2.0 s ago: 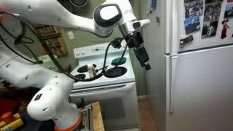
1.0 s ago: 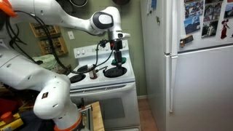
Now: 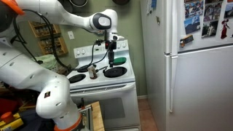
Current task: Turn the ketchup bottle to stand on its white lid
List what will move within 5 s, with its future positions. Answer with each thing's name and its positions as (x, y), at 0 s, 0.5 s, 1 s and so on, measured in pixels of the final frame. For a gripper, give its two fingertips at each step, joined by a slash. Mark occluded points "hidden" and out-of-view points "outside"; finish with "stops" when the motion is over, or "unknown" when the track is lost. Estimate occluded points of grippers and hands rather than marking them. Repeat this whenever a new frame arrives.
gripper: (112, 68)/(110, 65) (103, 69)/(104, 64) (99, 70)/(102, 63) (99, 70)/(102, 64) (95, 72)/(98, 66) (94, 72)/(98, 67) (92, 74)/(97, 68) (92, 74)/(96, 70) (92, 74)/(95, 70) (93, 72)/(96, 70) (94, 73)/(95, 71)

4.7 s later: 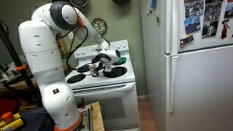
gripper: (94, 72)/(96, 70) (94, 73)/(95, 71) (95, 72)/(97, 70) (96, 72)/(97, 70) (96, 71)/(98, 69) (97, 71)/(98, 69) (96, 71)/(98, 69) (97, 71)/(98, 69) stops

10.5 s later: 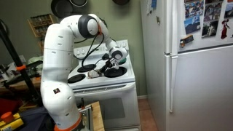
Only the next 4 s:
ketchup bottle with white lid: (94, 74) (93, 71) (95, 70) (97, 69) (98, 68) (99, 68) (99, 68) (96, 68) (96, 68)
gripper: (98, 74)/(99, 72) (97, 69)/(98, 67) (97, 67)/(98, 65) (99, 65)/(98, 63) (100, 64)/(98, 62) (100, 64)/(98, 62) (100, 64)/(97, 62) (100, 64)/(96, 62) (100, 63)/(95, 61)

